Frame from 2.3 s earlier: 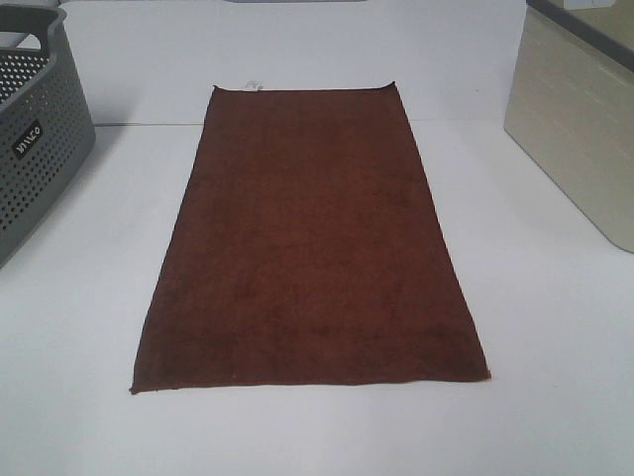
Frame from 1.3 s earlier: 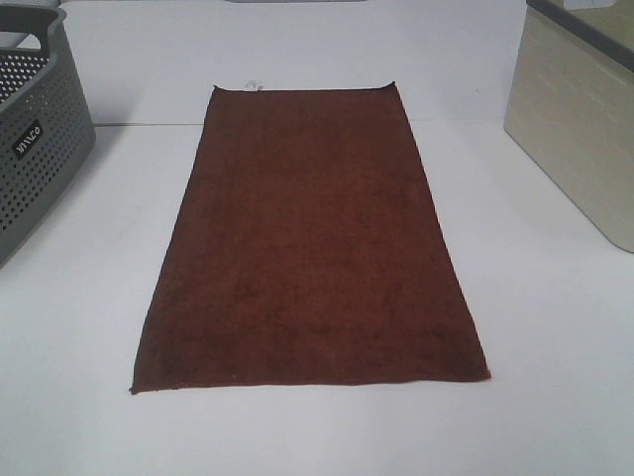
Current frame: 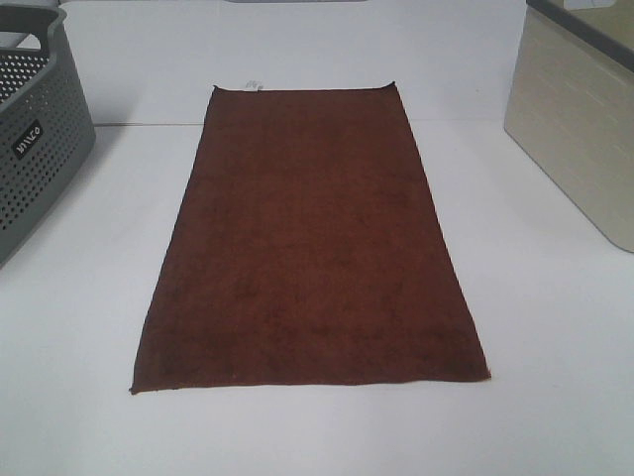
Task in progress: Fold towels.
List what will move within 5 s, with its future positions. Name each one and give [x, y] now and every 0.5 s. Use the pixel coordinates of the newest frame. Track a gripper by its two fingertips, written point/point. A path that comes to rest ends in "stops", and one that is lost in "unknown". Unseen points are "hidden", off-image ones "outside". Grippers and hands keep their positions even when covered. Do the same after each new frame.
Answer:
left gripper: outside outside outside outside outside outside [102, 316]/[36, 348] [136, 318]/[78, 350] [177, 313]/[124, 342] [188, 323]/[175, 333] [176, 326]/[172, 333]
right gripper: outside outside outside outside outside [623, 329]/[632, 347] [535, 337]/[603, 354] [479, 323]/[545, 338] [434, 327]/[491, 342] [432, 331]/[447, 339] [446, 336]/[452, 342]

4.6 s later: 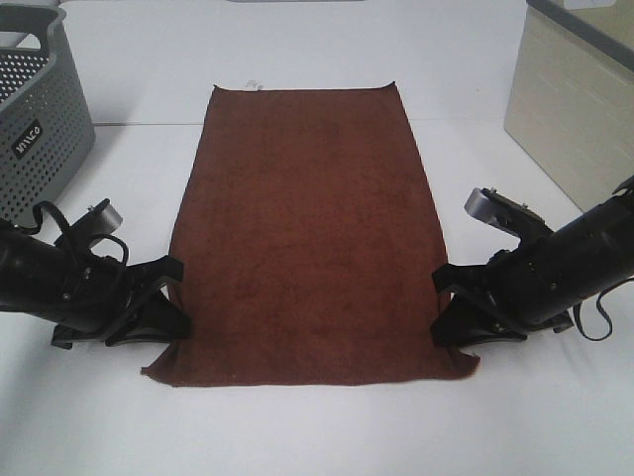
brown towel: [308, 249] [308, 249] [307, 262] [305, 281] [303, 240] [301, 208] [299, 177] [300, 171] [301, 175] [301, 182] [301, 182]
left gripper: [189, 325]/[185, 331] [173, 327]/[169, 333] [155, 344]/[150, 351] [136, 369]/[131, 377] [153, 285]/[149, 293] [177, 192]/[173, 199] [201, 100]/[197, 106] [213, 97]/[208, 103] [223, 104]/[216, 111] [231, 109]/[212, 117] [216, 130]/[184, 145]
right gripper: [433, 332]/[439, 338] [449, 337]/[455, 343] [465, 354]/[471, 360] [481, 378]/[487, 385] [459, 274]/[465, 281] [432, 186]/[437, 192] [404, 97]/[409, 103] [396, 105]/[401, 110] [400, 109]/[408, 114] [396, 114]/[415, 117] [398, 134]/[431, 142]

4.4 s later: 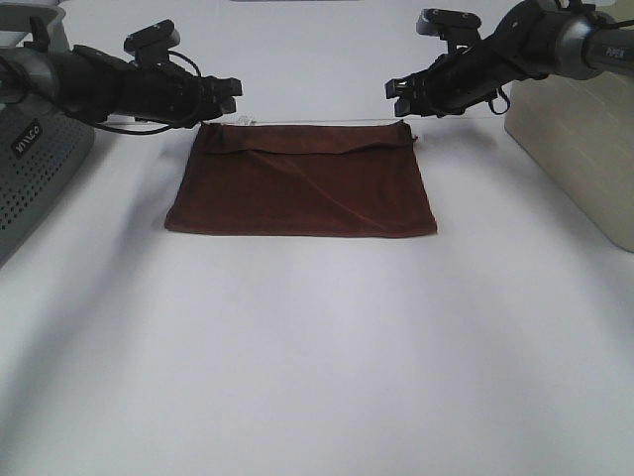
brown towel: [301, 182] [301, 182] [301, 182] [301, 182] [301, 182] [301, 182] [302, 184] [304, 192] [304, 216] [301, 200] [300, 183]
left gripper: [234, 105]/[218, 112] [219, 126]/[190, 139] [204, 146]/[162, 166] [191, 166]/[136, 192] [196, 179]/[142, 202] [206, 187]/[154, 209] [211, 196]/[177, 208] [195, 207]/[182, 213] [172, 246]/[166, 250] [170, 199]/[164, 203] [186, 163]/[180, 168]
right gripper: [395, 110]/[412, 112] [398, 130]/[428, 137] [400, 150]/[443, 161] [402, 169]/[457, 185] [400, 181]/[455, 194] [395, 196]/[446, 208] [389, 206]/[427, 214] [415, 220]/[429, 224] [437, 250]/[443, 253] [433, 202]/[439, 205] [416, 165]/[422, 168]

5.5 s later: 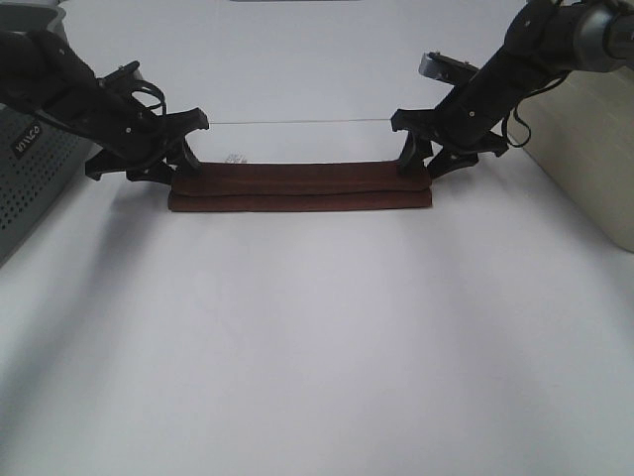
brown towel: [300, 186] [300, 186] [300, 187] [285, 187] [237, 180] [257, 181] [277, 182] [293, 182] stops
left gripper: [197, 169]/[174, 179] [206, 168]/[154, 187] [218, 172]/[178, 185] [192, 174]/[186, 176] [154, 119]/[145, 122] [206, 95]/[183, 105] [259, 71]/[221, 88] [290, 54]/[240, 76] [234, 64]/[183, 85] [200, 71]/[149, 91] [200, 71]/[150, 92]
right gripper: [399, 170]/[429, 174] [398, 161]/[450, 167] [400, 160]/[454, 168] [402, 162]/[455, 168] [402, 165]/[454, 171] [393, 157]/[445, 168] [384, 150]/[435, 164] [363, 140]/[412, 159] [293, 118]/[340, 146] [257, 119]/[301, 151] [309, 150]/[354, 175]

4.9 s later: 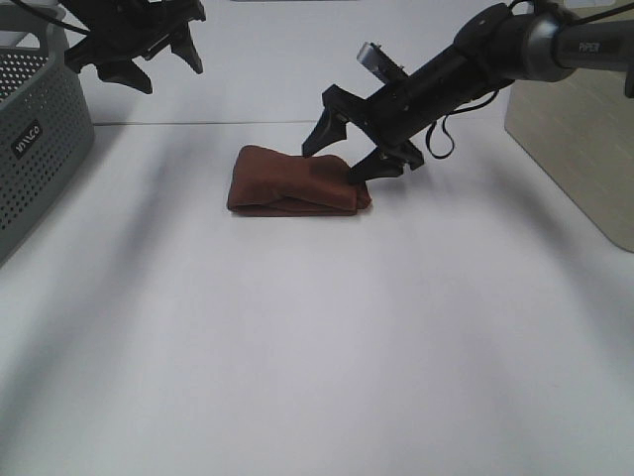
left gripper: [201, 71]/[151, 92] [194, 66]/[143, 84] [157, 21]/[95, 31] outside outside outside outside outside outside outside outside
right gripper: [305, 152]/[350, 178] [334, 137]/[383, 156] [377, 117]/[435, 128] [427, 90]/[495, 98] [543, 154]/[618, 160] outside outside outside outside outside outside

